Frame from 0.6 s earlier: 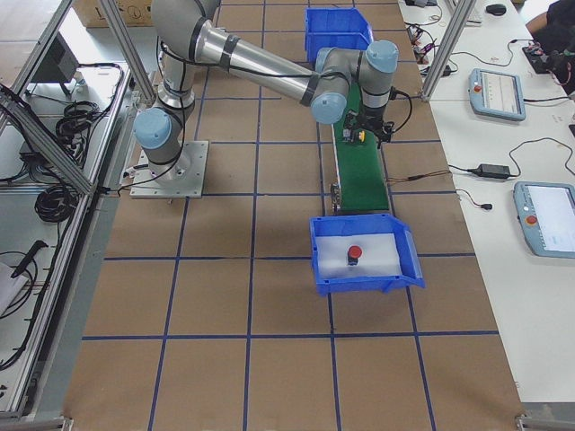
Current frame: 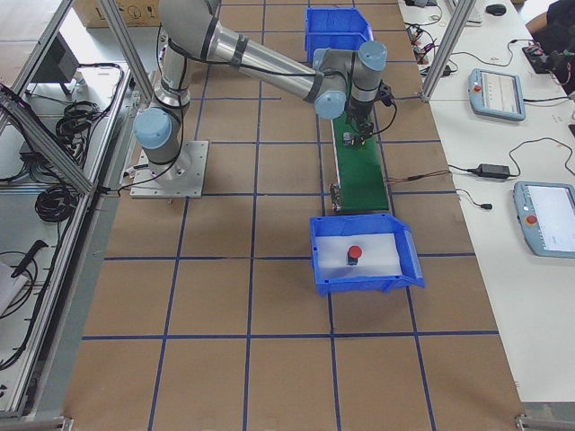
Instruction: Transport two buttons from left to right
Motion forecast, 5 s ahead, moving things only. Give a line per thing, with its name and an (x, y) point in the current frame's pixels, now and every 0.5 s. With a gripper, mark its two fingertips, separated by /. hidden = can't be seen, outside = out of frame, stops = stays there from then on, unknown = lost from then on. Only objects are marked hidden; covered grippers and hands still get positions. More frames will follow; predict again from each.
yellow-capped push button: (353, 138) (354, 141) (355, 143) (358, 153) (368, 192) (378, 231) (383, 254) stops
black robot gripper: (358, 144)/(357, 133) (357, 146)/(356, 136) (356, 148)/(355, 139) (358, 158)/(357, 150) (369, 198)/(365, 190) (380, 238)/(373, 230) (386, 261)/(377, 254) (385, 260)/(376, 252) (383, 251)/(374, 244) (372, 207)/(363, 200) (362, 164)/(353, 156)

